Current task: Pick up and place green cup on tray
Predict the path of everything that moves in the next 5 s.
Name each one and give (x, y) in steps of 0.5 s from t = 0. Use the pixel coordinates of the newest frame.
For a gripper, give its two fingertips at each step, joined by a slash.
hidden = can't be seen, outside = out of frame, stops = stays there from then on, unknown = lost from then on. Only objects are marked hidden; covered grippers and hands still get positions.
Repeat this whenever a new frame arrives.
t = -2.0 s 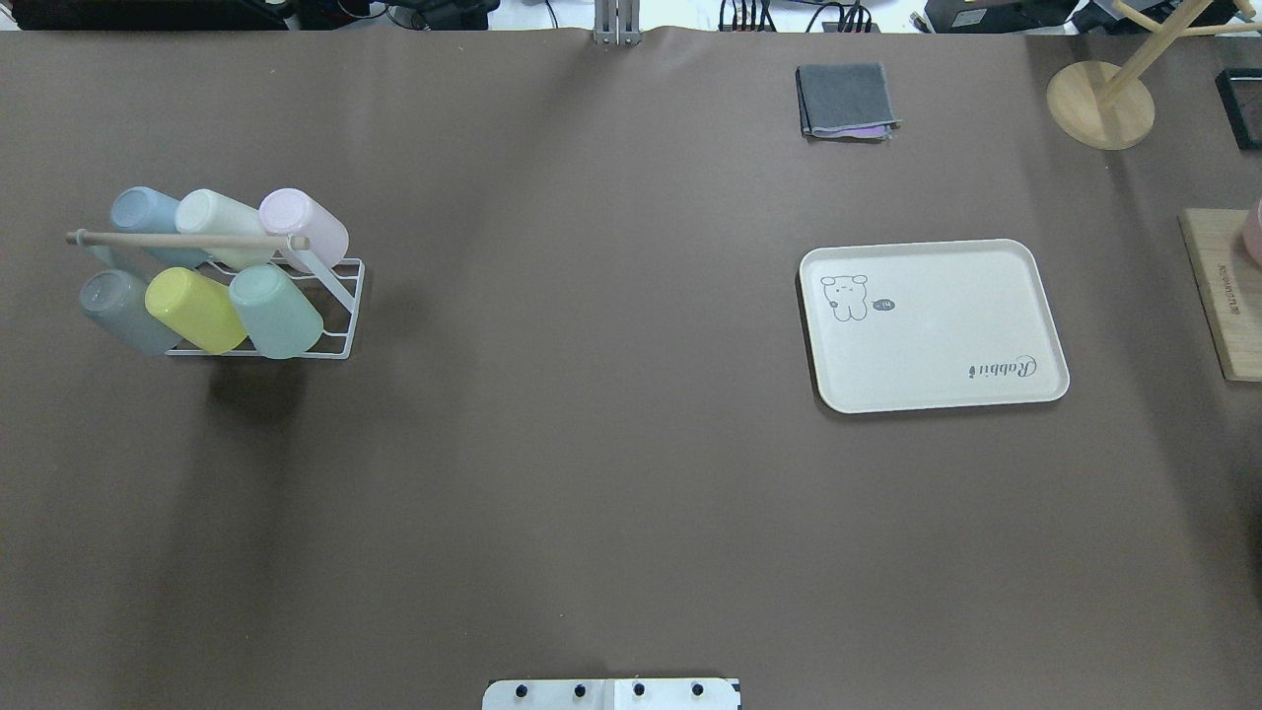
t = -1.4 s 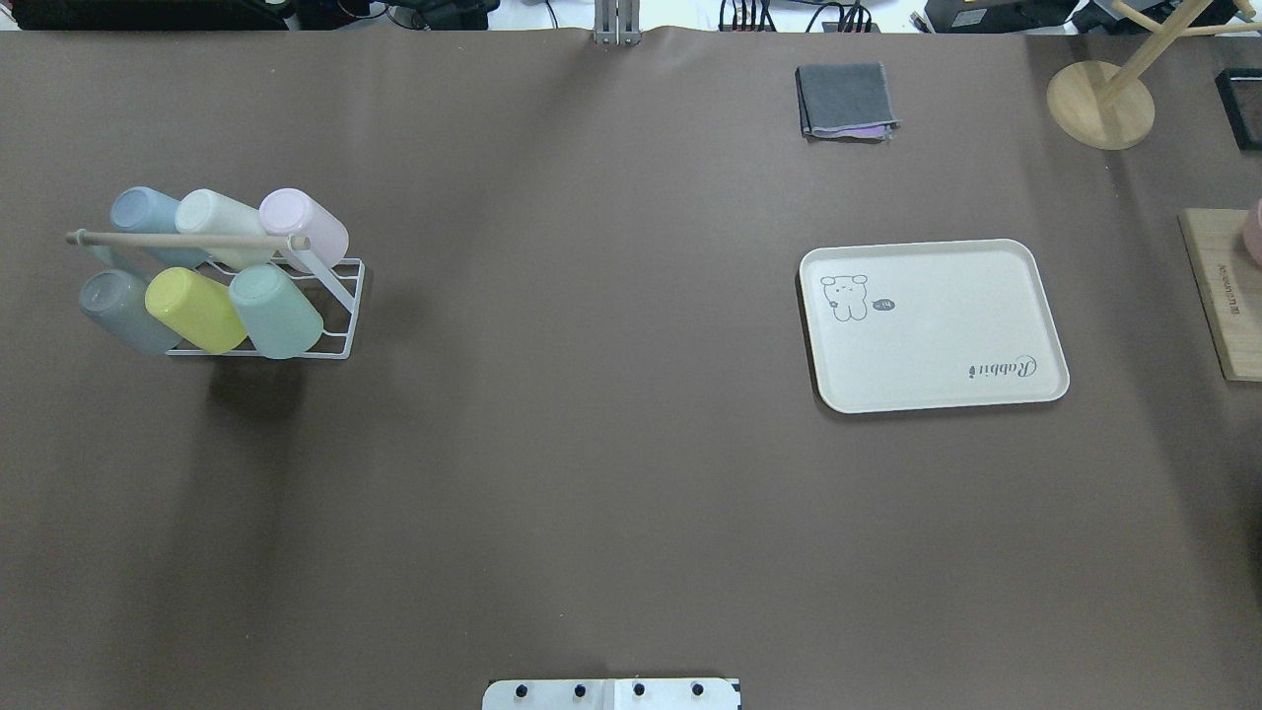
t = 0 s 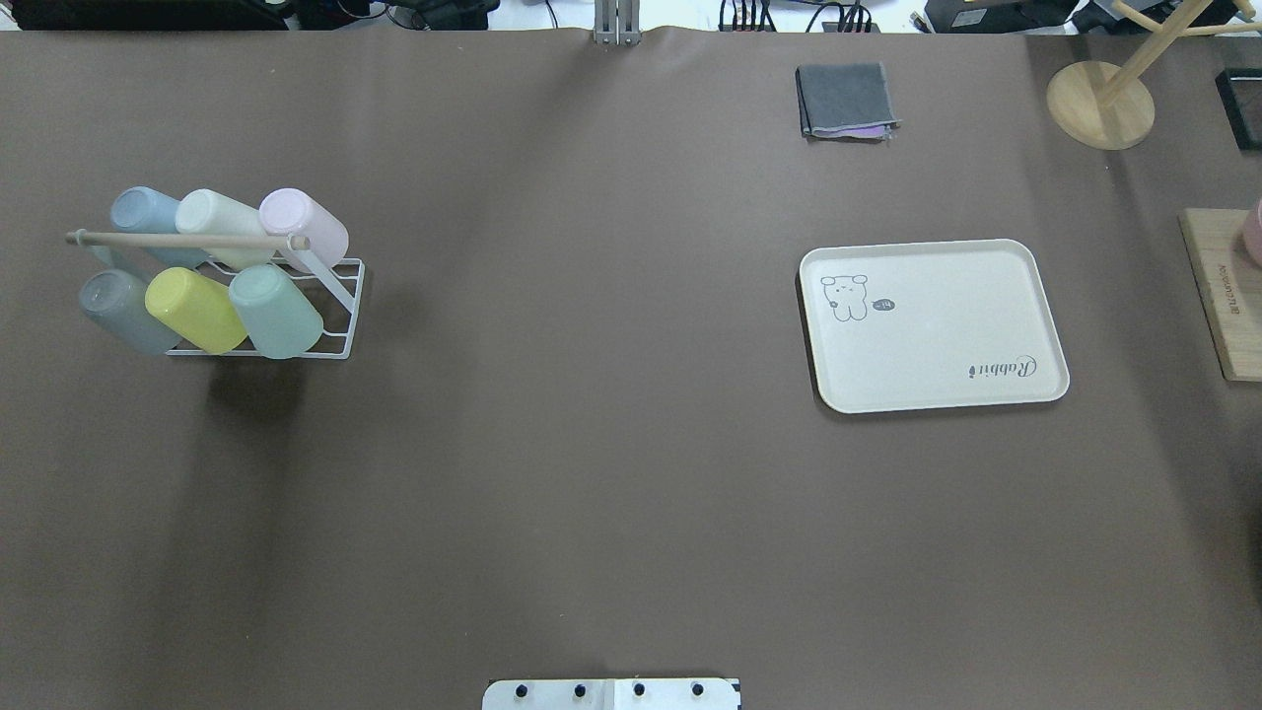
robot's left gripper: outside outside outside outside outside outside outside/(72, 259) (77, 222)/(136, 300) (136, 216)/(157, 308) (184, 242)/(179, 332) (230, 255)/(191, 334)
robot's right gripper: outside outside (1222, 269)/outside (1105, 283)/(1174, 288) (1044, 288)/(1108, 290) (1017, 307)/(1076, 307) (1019, 313)/(1062, 313) (1022, 317)/(1058, 316) stops

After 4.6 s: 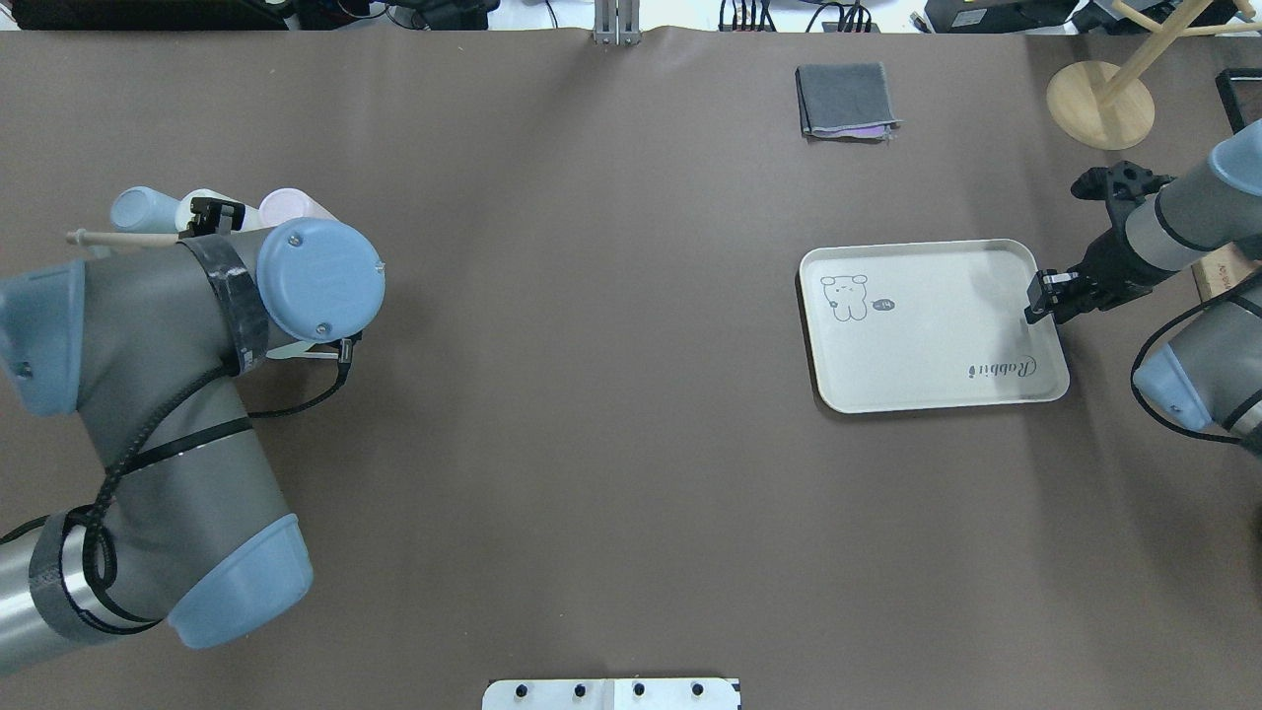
white rabbit tray: (933, 325) (933, 325) (933, 325) (936, 326) (939, 327) (943, 310) (896, 268) (833, 230) (735, 232) (661, 260) (643, 270)
robot's left gripper: (192, 245)/(181, 334) (242, 260)/(200, 337) (271, 268)/(216, 336) (308, 282)/(254, 343) (329, 273)/(275, 328) (314, 282)/(267, 341) (301, 282)/(257, 342) (300, 273)/(253, 331) (297, 269)/(250, 324) (290, 270)/(249, 316) (282, 263)/(243, 308)
robot's right gripper: (1027, 319)/(1054, 319) (1031, 322)/(1054, 322) (1036, 324)/(1052, 324) (1040, 326)/(1053, 326) (1046, 326)/(1051, 326) (1056, 304)/(1059, 304) (1041, 272)/(1045, 272) (960, 228)/(963, 229) (852, 234)/(855, 235) (781, 281)/(785, 282) (758, 289)/(761, 290)

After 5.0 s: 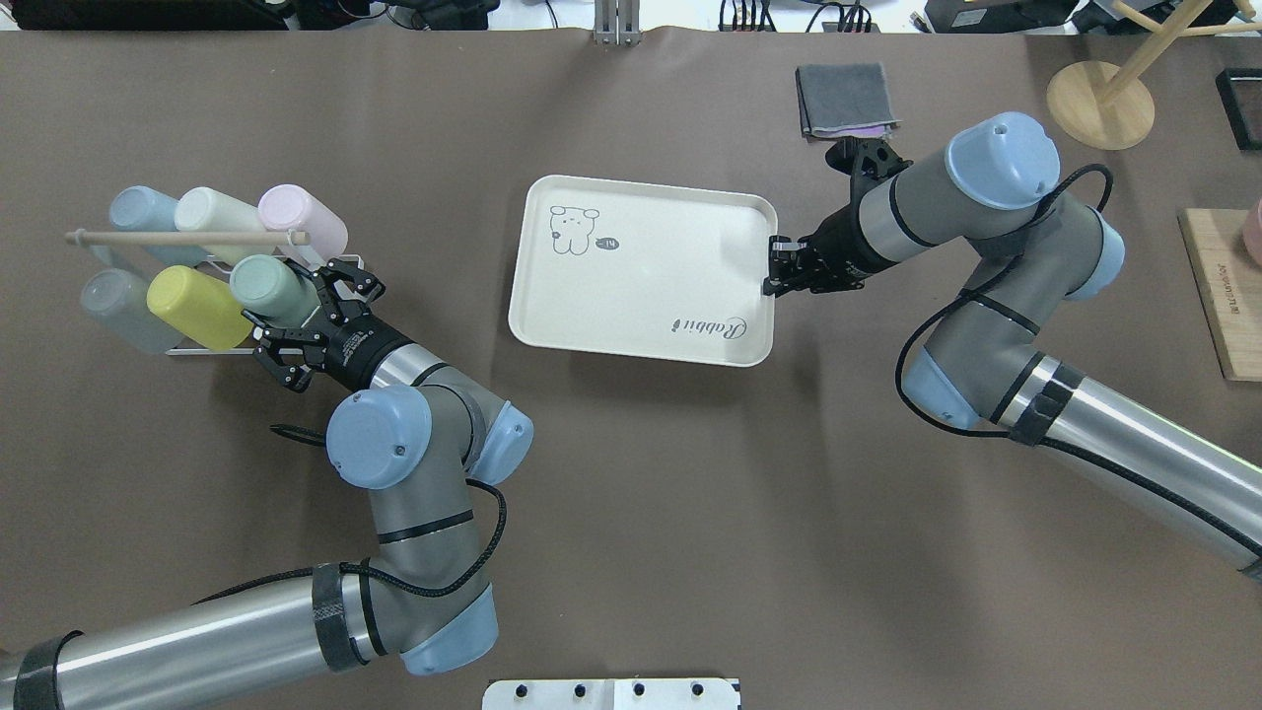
green cup: (274, 292) (237, 273) (218, 280) (220, 291) (373, 231) (472, 220) (557, 222) (585, 234) (582, 240) (582, 228) (584, 220)
white rabbit tray: (643, 270) (610, 271) (605, 288) stops
robot's left gripper: (281, 262)/(242, 308) (253, 245)/(210, 295) (229, 242)/(202, 303) (234, 257)/(252, 320) (337, 239)/(389, 280) (462, 215)/(520, 237) (549, 221)/(607, 232) (560, 251)/(615, 256) (558, 258)/(610, 260) (558, 242)/(610, 243) (561, 236)/(611, 237)
robot's right gripper: (757, 289)/(761, 290) (731, 287)/(734, 288) (719, 301)/(730, 304) (726, 265)/(773, 281) (830, 196)/(885, 223) (954, 165)/(1013, 183) (1117, 193)/(1196, 179) outside outside outside outside

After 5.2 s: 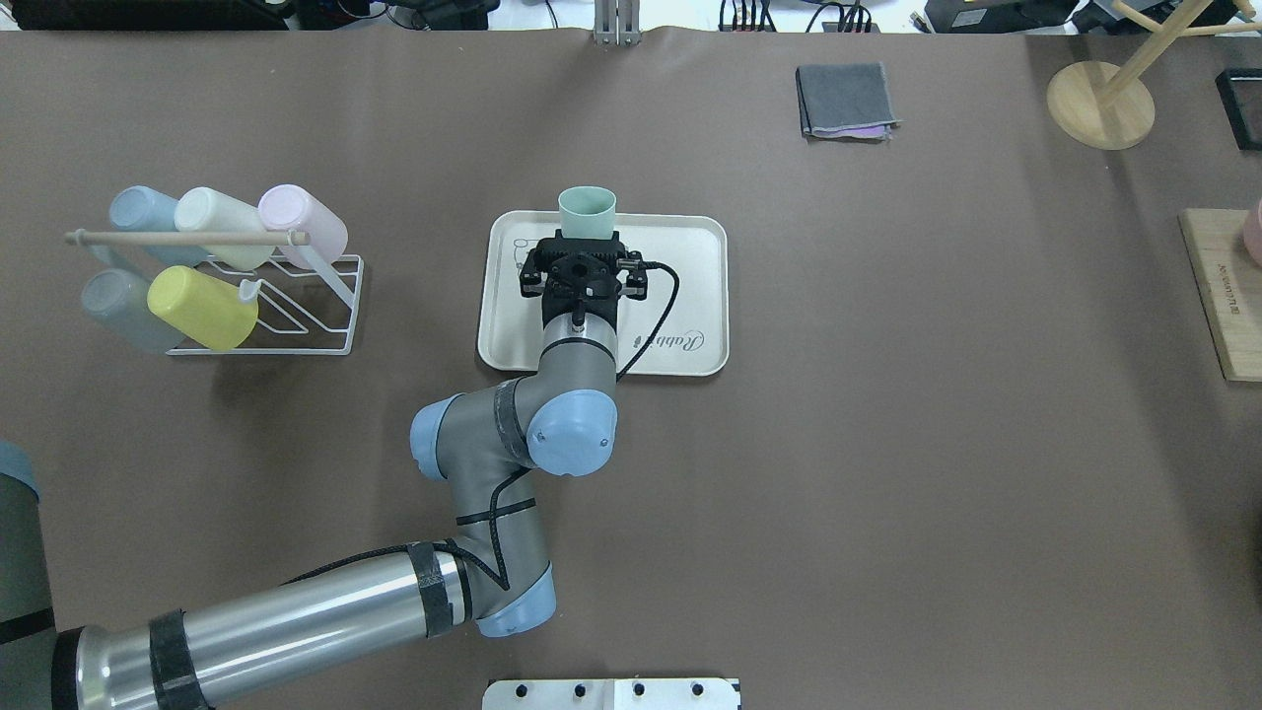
green cup: (586, 221) (593, 223) (598, 233) (599, 240) (599, 251) (598, 268) (596, 286) (596, 298) stops
robot's left gripper: (563, 237)/(613, 239) (571, 241)/(621, 242) (576, 250)/(625, 250) (579, 256)/(628, 256) (579, 265)/(628, 266) (580, 273)/(629, 274) (578, 287)/(630, 288) (569, 293)/(632, 295) (562, 302)/(632, 304) (561, 288)/(634, 288) (557, 243)/(635, 245)

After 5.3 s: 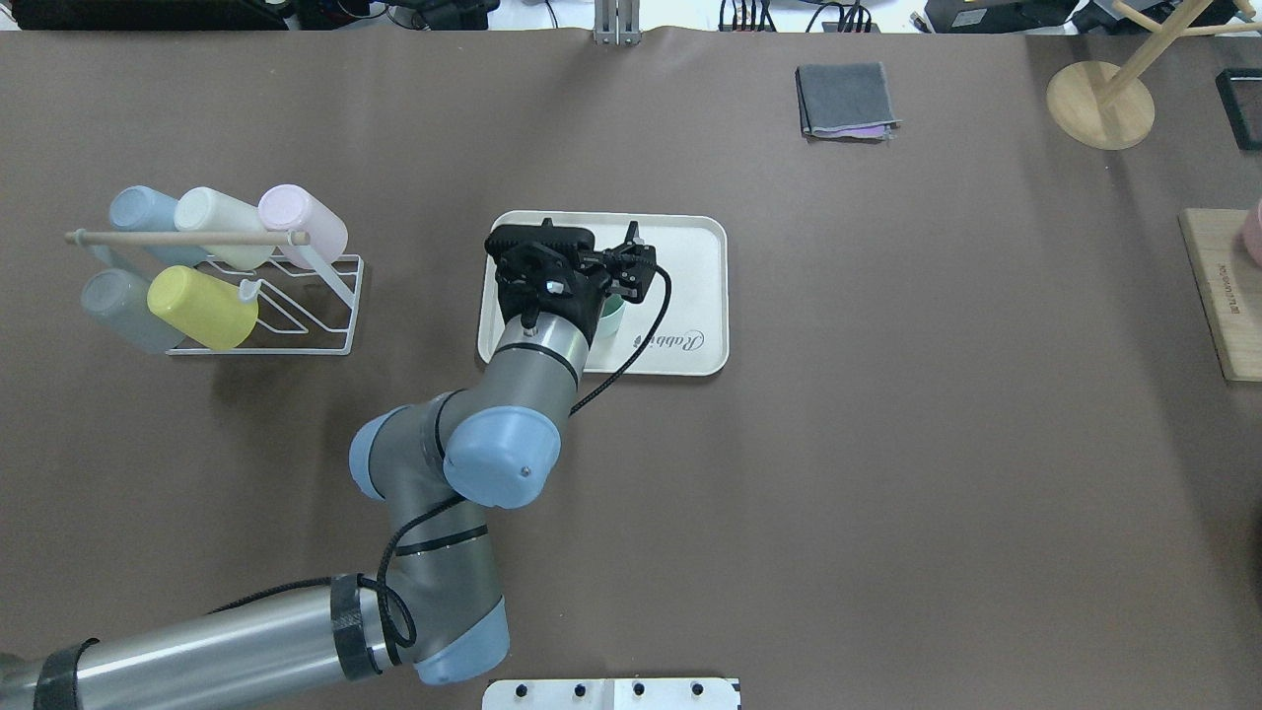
robot's left gripper: (541, 174)/(621, 187) (422, 86)/(501, 114) (147, 77)/(230, 90) outside outside outside outside stops

